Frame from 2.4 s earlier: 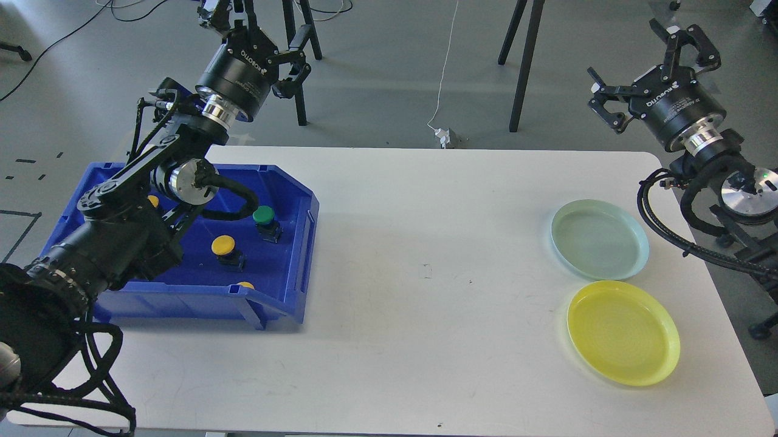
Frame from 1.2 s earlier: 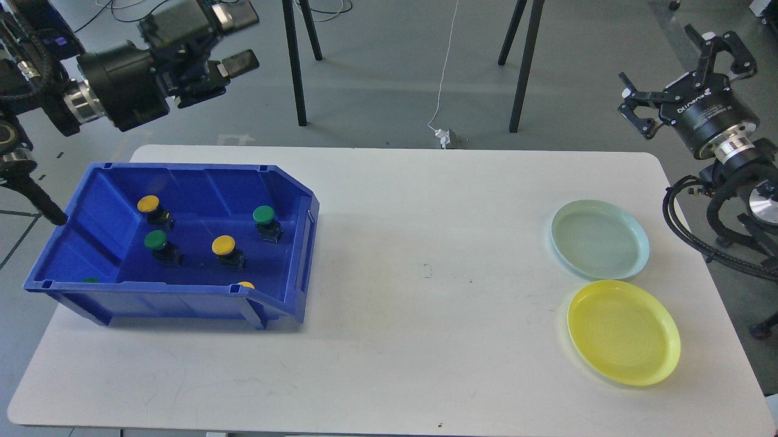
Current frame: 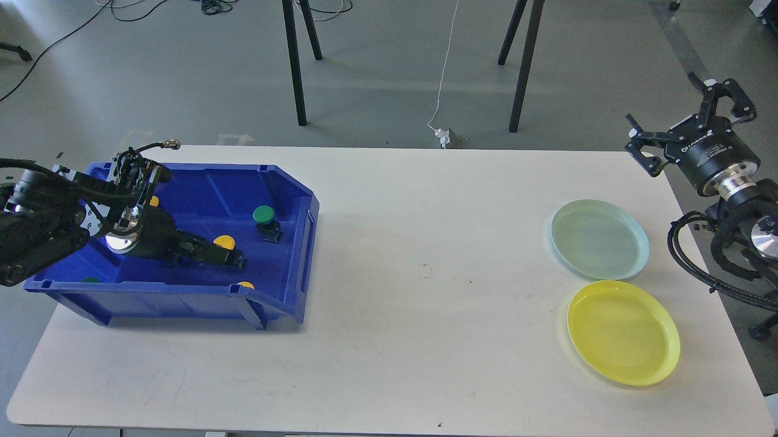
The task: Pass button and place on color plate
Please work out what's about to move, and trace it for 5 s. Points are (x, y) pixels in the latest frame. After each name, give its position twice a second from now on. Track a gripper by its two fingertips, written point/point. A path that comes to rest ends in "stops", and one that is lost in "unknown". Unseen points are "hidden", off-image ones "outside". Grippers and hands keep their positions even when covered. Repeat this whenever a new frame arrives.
yellow push button: (227, 252) (229, 252) (230, 252) (226, 203) (317, 118) (372, 93) (388, 96) (392, 99) (393, 100) (478, 110) (605, 232)
robot's left gripper: (224, 256)/(187, 244) (230, 255)/(196, 243) (228, 249)/(217, 245) (215, 214)/(215, 214) (293, 92)/(293, 92) (364, 87)/(364, 87) (369, 97)/(369, 97) (371, 98)/(371, 98) (371, 97)/(371, 105) (350, 73)/(352, 118) (232, 61)/(232, 103)
robot's right gripper: (689, 75)/(632, 113) (689, 80)/(632, 117) (692, 86)/(635, 122) (701, 85)/(643, 121) (617, 70)/(569, 122) (468, 76)/(436, 139) (427, 68)/(401, 132) (389, 79)/(381, 102) (386, 90)/(386, 90) (427, 87)/(427, 87) (628, 269)/(628, 269)

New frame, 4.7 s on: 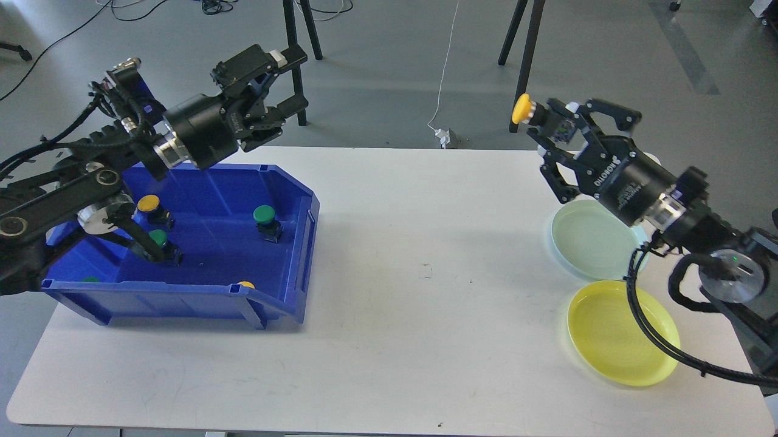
yellow push button: (545, 118) (654, 323) (653, 333) (653, 342) stops
green push button: (163, 248) (163, 248) (163, 248) (163, 248) (163, 248) (165, 248) (167, 244) (187, 201) (306, 99) (348, 105) (363, 106)
robot's left gripper: (301, 63)/(302, 107) (241, 144)/(214, 154) (167, 223)/(125, 207) (172, 233)/(130, 220) (173, 254)/(132, 241) (174, 250)/(137, 239) (157, 240)/(157, 240) (155, 200)/(155, 200) (294, 93)/(294, 93) (340, 107)/(340, 107) (345, 104)/(345, 104)
robot's right gripper: (539, 116)/(539, 116) (648, 317)/(647, 317) (677, 314)/(629, 346) (684, 303)/(633, 333) (685, 304)/(633, 334) (688, 305)/(635, 335) (688, 309)/(636, 338) (707, 296)/(652, 325) (680, 99)/(629, 155) (439, 75)/(426, 135) (390, 69)/(380, 130)

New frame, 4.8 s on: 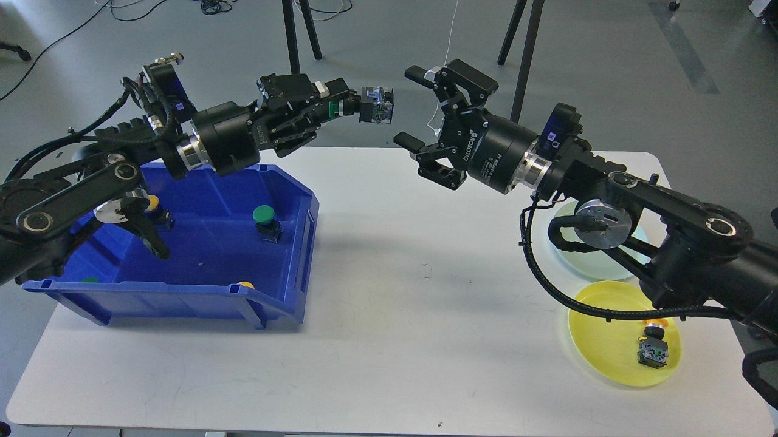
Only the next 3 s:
green push button: (362, 106) (363, 106) (363, 106) (363, 106) (402, 117) (601, 190) (671, 232)
robot's left gripper: (342, 104)/(342, 104) (345, 104)/(345, 104) (343, 104)/(343, 104) (341, 96)/(338, 128) (318, 71)/(321, 113) (306, 96)/(310, 138) (308, 105)/(313, 147)
robot's right gripper: (407, 74)/(396, 135) (381, 68)/(373, 122) (365, 104)/(364, 113) (365, 105)/(365, 106) (396, 88)/(396, 89) (647, 164)/(646, 164) (646, 230)/(644, 231)

